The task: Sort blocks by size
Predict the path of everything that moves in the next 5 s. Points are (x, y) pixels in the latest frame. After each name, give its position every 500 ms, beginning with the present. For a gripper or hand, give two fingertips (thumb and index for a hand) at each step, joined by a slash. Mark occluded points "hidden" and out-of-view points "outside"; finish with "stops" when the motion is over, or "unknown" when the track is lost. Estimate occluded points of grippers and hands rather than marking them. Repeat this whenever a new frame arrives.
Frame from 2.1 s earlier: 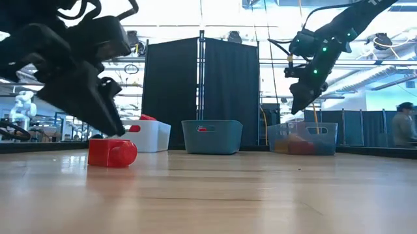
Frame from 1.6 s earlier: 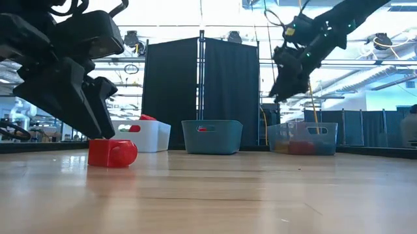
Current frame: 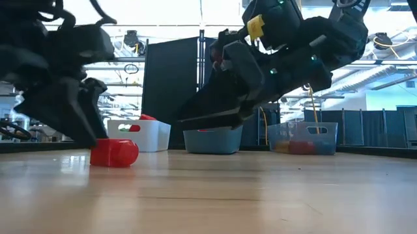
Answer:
large red block: (114, 153) (126, 154) (148, 155) (164, 155) (164, 155) (171, 146) (202, 126) (242, 99) (288, 95) (305, 105) (302, 111)
robot's left gripper: (103, 140)/(93, 142) (114, 161)/(104, 164) (137, 158)/(134, 156) (155, 167)/(154, 166) (143, 169)/(133, 169) (119, 170)/(105, 171) (120, 169)/(108, 172) (128, 164)/(119, 167) (183, 133)/(182, 135) (216, 125)/(219, 124) (230, 123)/(234, 121)
robot's right gripper: (174, 115)/(181, 125) (171, 113)/(180, 126) (179, 127)/(193, 137) (158, 164)/(176, 163) (167, 176)/(178, 172) (172, 175)/(178, 173) (204, 134)/(207, 132) (249, 106)/(250, 103) (295, 97)/(296, 94) (315, 110)/(319, 107) (304, 112)/(309, 111)

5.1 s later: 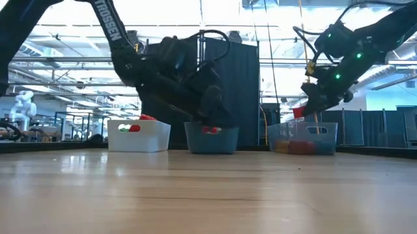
large red block: (300, 112) (301, 130) (302, 138) stops
teal plastic bin: (212, 137) (203, 137) (200, 136) (200, 136) (200, 136) (200, 136) (200, 136) (200, 136) (200, 135) (200, 131) (201, 126)
robot's left gripper: (233, 126)/(238, 125) (236, 114)/(240, 112) (211, 94)/(216, 94) (191, 113)/(195, 114) (189, 126)/(193, 129) (194, 125)/(197, 128) (191, 113)/(194, 116) (191, 119)/(193, 121) (190, 127)/(192, 129) (197, 125)/(197, 125) (211, 128)/(211, 128)
robot's right gripper: (304, 115)/(309, 115) (300, 117)/(310, 117) (284, 106)/(290, 109) (274, 92)/(278, 95) (275, 93)/(277, 95) (276, 95)/(279, 96) (276, 93)/(279, 95) (274, 91)/(277, 92) stops

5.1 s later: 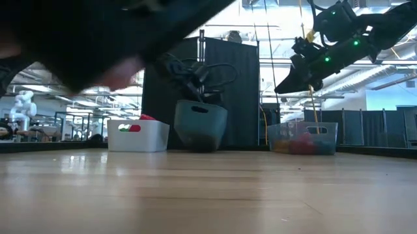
teal plastic bin: (201, 125) (220, 136) stops
human hand: (116, 86)/(136, 65) (171, 25)/(186, 5) outside outside outside outside outside outside outside outside outside
robot's left gripper: (215, 130)/(215, 130) (224, 112)/(224, 112) (227, 98)/(227, 98) (246, 110)/(246, 110) (224, 129)/(224, 129) (212, 133)/(212, 133) (220, 92)/(220, 92) (197, 59)/(197, 59) (165, 49)/(165, 49) (146, 51)/(146, 51) (132, 54)/(132, 54)
robot's right gripper: (275, 91)/(278, 93) (276, 94)/(279, 95) (276, 107)/(278, 108) (284, 93)/(285, 94) (287, 81)/(288, 82) (289, 84)/(290, 85) (288, 79)/(288, 80) (270, 50)/(270, 50) (258, 25)/(258, 25) (275, 5)/(275, 5) outside

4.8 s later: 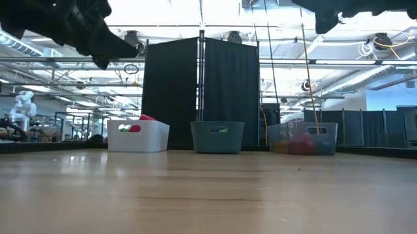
robot's left gripper: (137, 53)/(137, 53) (123, 60)/(123, 60) (117, 60)/(117, 60) (121, 73)/(121, 73) (111, 66)/(111, 66) (106, 72)/(106, 72) (107, 72)/(107, 72) (106, 59)/(106, 59) stops
robot's right gripper: outside outside outside (305, 33)/(305, 33) (322, 34)/(322, 34) (323, 44)/(323, 44) (326, 54)/(326, 54) (327, 54)/(327, 54) (329, 55)/(329, 55) stops

